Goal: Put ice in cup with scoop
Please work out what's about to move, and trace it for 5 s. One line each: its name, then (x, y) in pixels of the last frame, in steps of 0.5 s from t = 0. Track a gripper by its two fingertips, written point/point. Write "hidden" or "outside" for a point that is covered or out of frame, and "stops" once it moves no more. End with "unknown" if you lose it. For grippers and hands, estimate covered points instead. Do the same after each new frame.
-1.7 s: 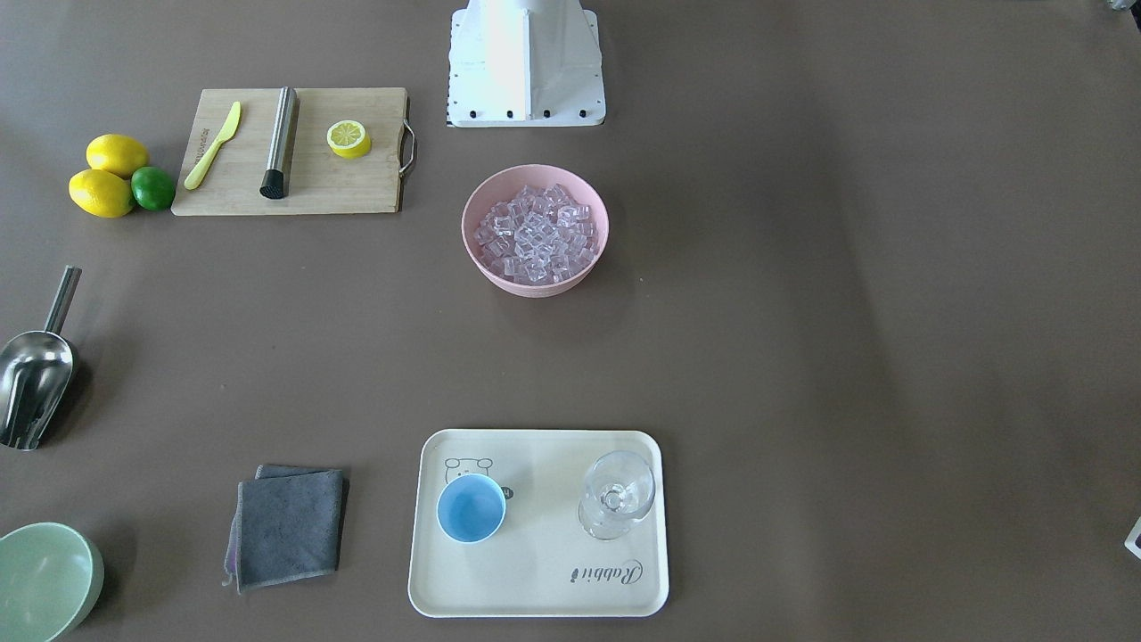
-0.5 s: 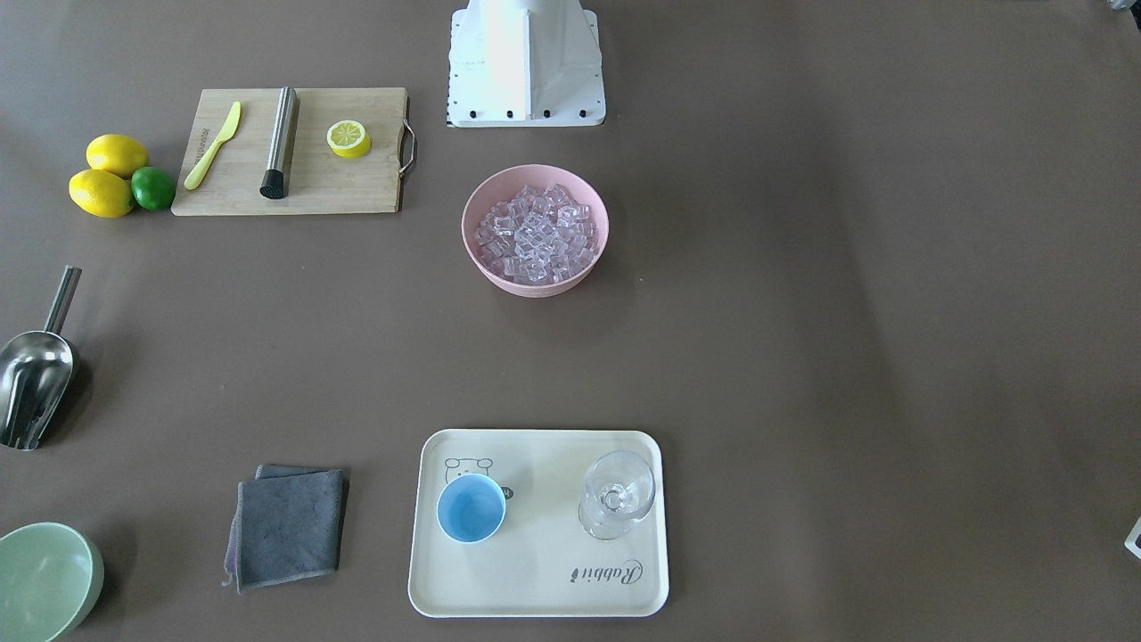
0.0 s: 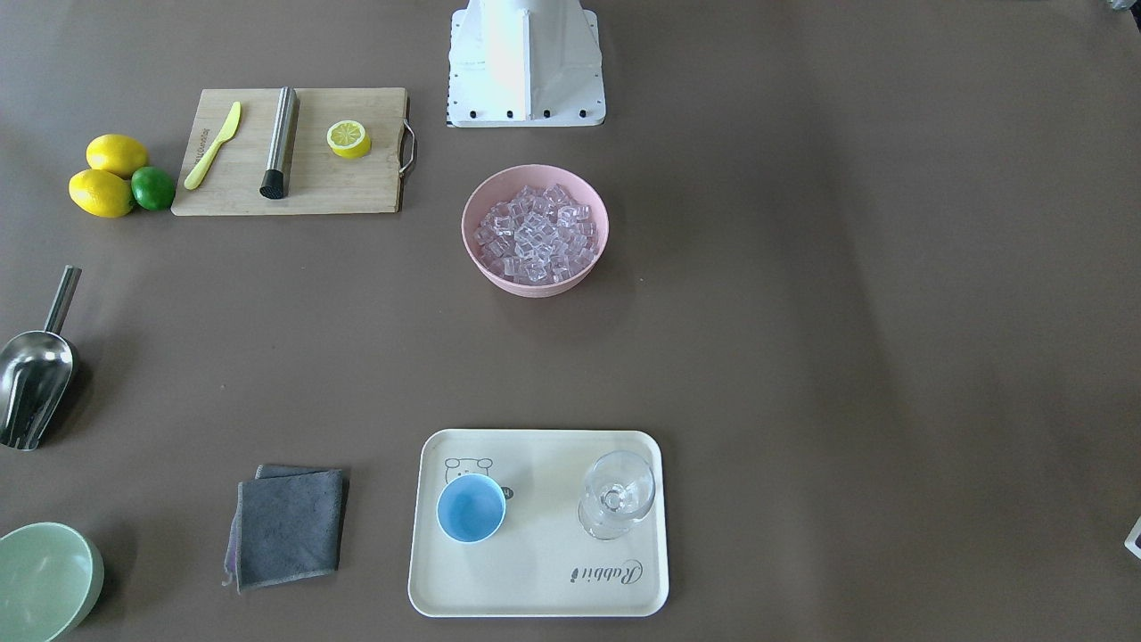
robot's left gripper: outside outside outside outside outside outside outside outside outside outside outside/(1126, 233)
robot's right gripper: outside outside (18, 285)/outside (64, 294)/outside (98, 315)/(34, 311) (113, 318)/(51, 314) (110, 311)/(50, 305) (106, 303)/(56, 296) (97, 300)/(50, 294) (86, 301)/(55, 297) (81, 298)/(65, 296)

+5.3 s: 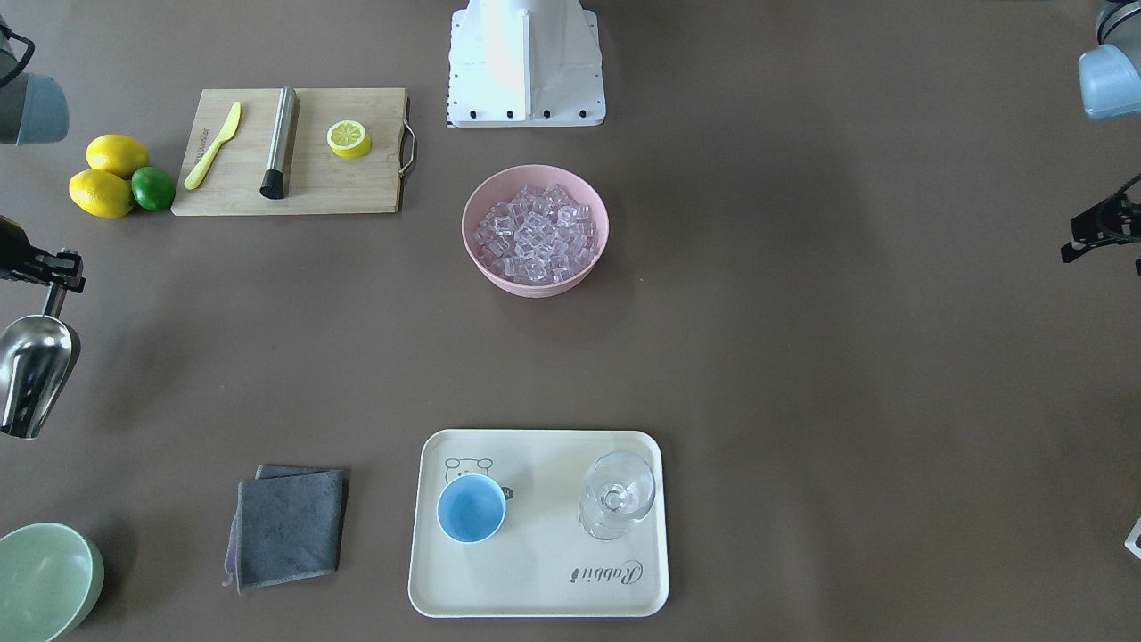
metal scoop: (37, 355) (58, 327) (100, 303) (152, 283) (204, 262) (263, 215) (296, 203) (329, 194) (373, 194) (399, 189) (419, 190)
robot's left gripper: (1135, 260)/(1070, 250) (1029, 291)/(965, 267) (961, 295)/(902, 263) (926, 302)/(871, 262) (901, 299)/(849, 256) (830, 282)/(786, 231) (771, 263)/(736, 205) (734, 258)/(706, 198) (718, 263)/(697, 203) (676, 256)/(659, 199) (666, 264)/(652, 211)
robot's right gripper: (82, 285)/(66, 284) (85, 253)/(67, 255) (105, 243)/(87, 249) (92, 240)/(75, 251) (121, 241)/(108, 254) (180, 202)/(173, 214) (181, 166)/(177, 180) (234, 182)/(231, 197) (287, 182)/(285, 197) (311, 164)/(310, 179) (340, 163)/(339, 178)

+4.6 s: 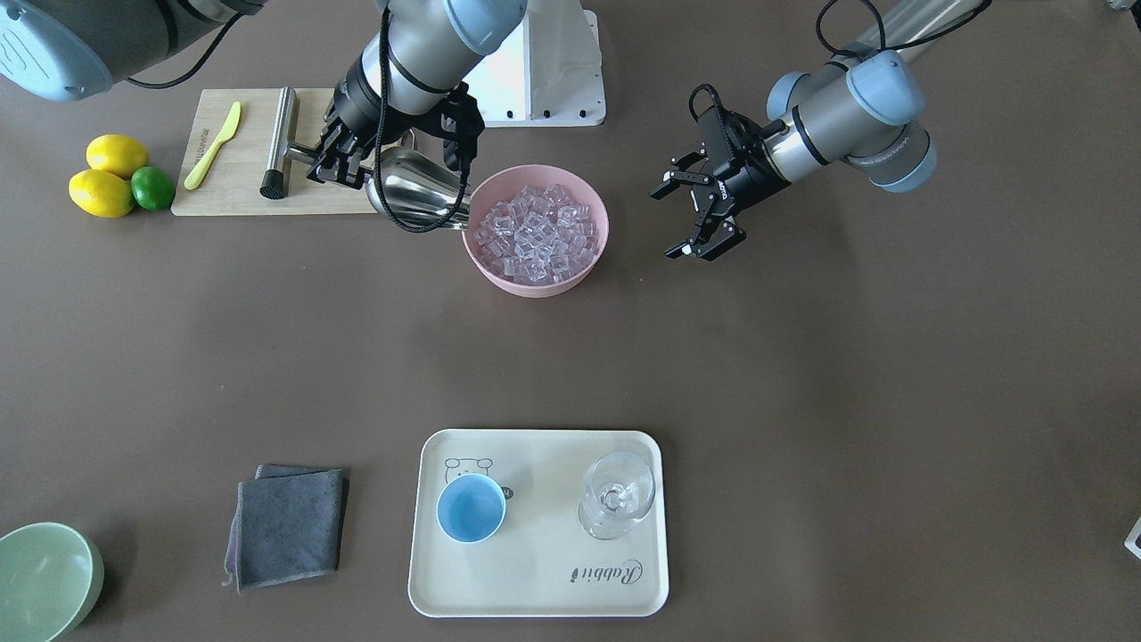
metal scoop: (405, 187) (425, 191) (442, 195) (456, 200) (470, 204) (484, 208) (493, 213) (494, 216) (494, 218) (503, 222) (512, 227)
robot's left gripper: (668, 255)/(652, 200) (665, 269)/(653, 218) (646, 288)/(638, 238) (634, 287)/(625, 236) (630, 289)/(621, 237) (620, 301)/(610, 249) (599, 295)/(592, 243) (590, 292)/(584, 240) stops
robot's right gripper: (318, 163)/(317, 178) (347, 164)/(346, 179) (357, 166)/(356, 181) (377, 170)/(376, 185) (395, 179)/(394, 193) (406, 191)/(404, 204) (415, 198)/(413, 211) (417, 201)/(414, 213) (417, 202)/(413, 213) (424, 208)/(420, 219) (436, 214)/(431, 225)

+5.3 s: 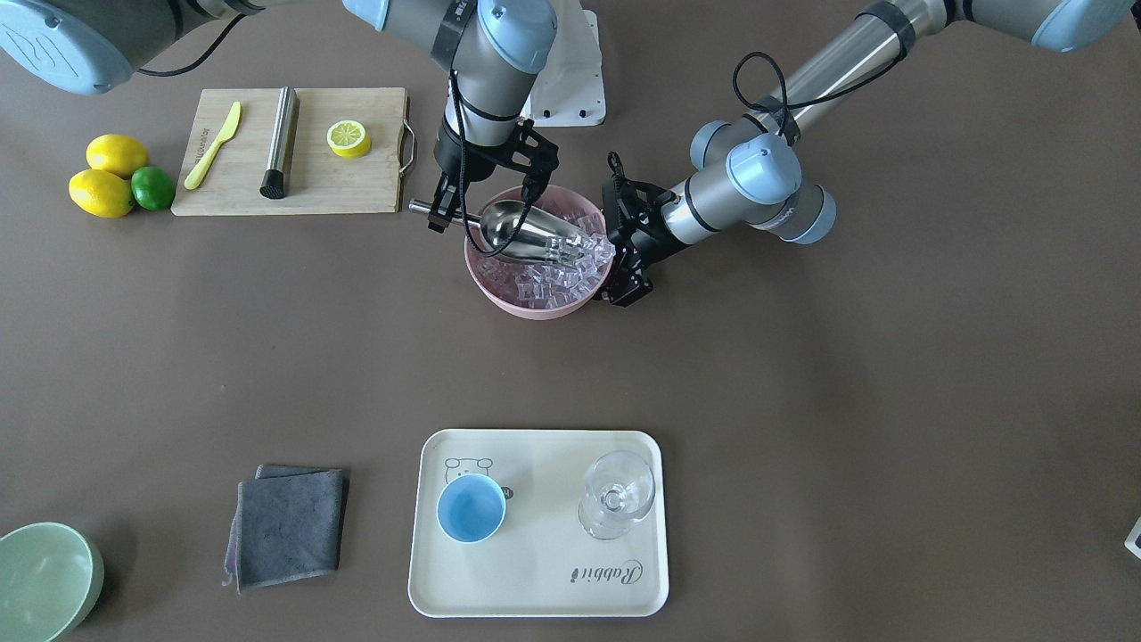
metal scoop: (517, 230) (520, 230) (523, 230) (513, 212) (494, 183) (466, 184) (427, 219) (388, 253) (378, 326) (382, 375) (392, 393)
robot's left gripper: (588, 299)/(582, 246) (588, 298)/(582, 245) (590, 299)/(583, 246) (590, 297)/(584, 244) (594, 299)/(588, 245) (605, 300)/(598, 245) (646, 297)/(634, 241) (683, 294)/(665, 238) (739, 294)/(711, 238) (818, 328)/(775, 279) (908, 355)/(849, 314)
robot's right gripper: (441, 218)/(436, 228) (442, 219)/(438, 229) (447, 218)/(442, 229) (443, 213)/(438, 224) (419, 188)/(412, 198) (427, 163)/(419, 173) (408, 170)/(399, 180) (345, 202)/(331, 212) (341, 252)/(325, 261) (346, 294)/(329, 302) (350, 305)/(333, 314)

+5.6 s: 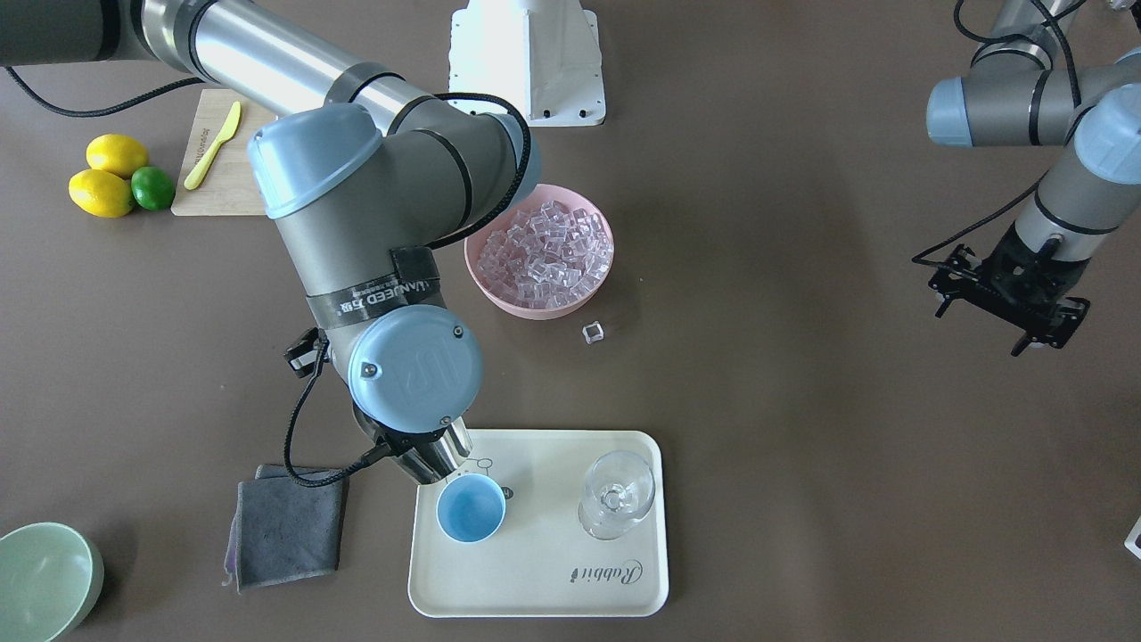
metal scoop: (405, 414) (400, 416) (394, 418) (372, 417) (337, 413) (250, 391) (163, 368) (86, 347) (114, 341) (141, 335) (164, 330)
robot's left gripper: (1000, 347)/(932, 312) (1081, 313)/(1012, 289) outside/(1112, 250) outside outside stops
robot's right gripper: (353, 311)/(336, 322) (349, 321)/(332, 332) (346, 324)/(328, 335) (346, 324)/(329, 335) (284, 307)/(265, 319) (183, 245)/(163, 255) (122, 222)/(101, 224) (130, 271)/(112, 269) (164, 273)/(147, 270) (193, 258)/(177, 256) (199, 257)/(182, 255)

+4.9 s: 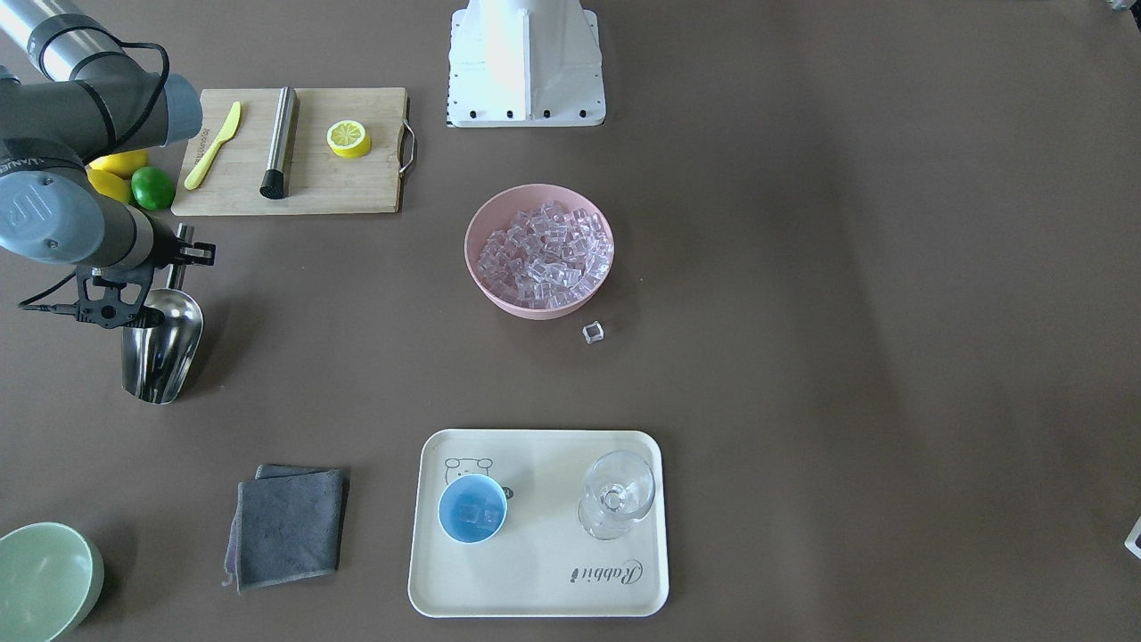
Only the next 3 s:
robot's right gripper: (198, 256)/(182, 254) (220, 261)/(167, 256) (178, 260)/(105, 255) (7, 232)/outside outside outside outside

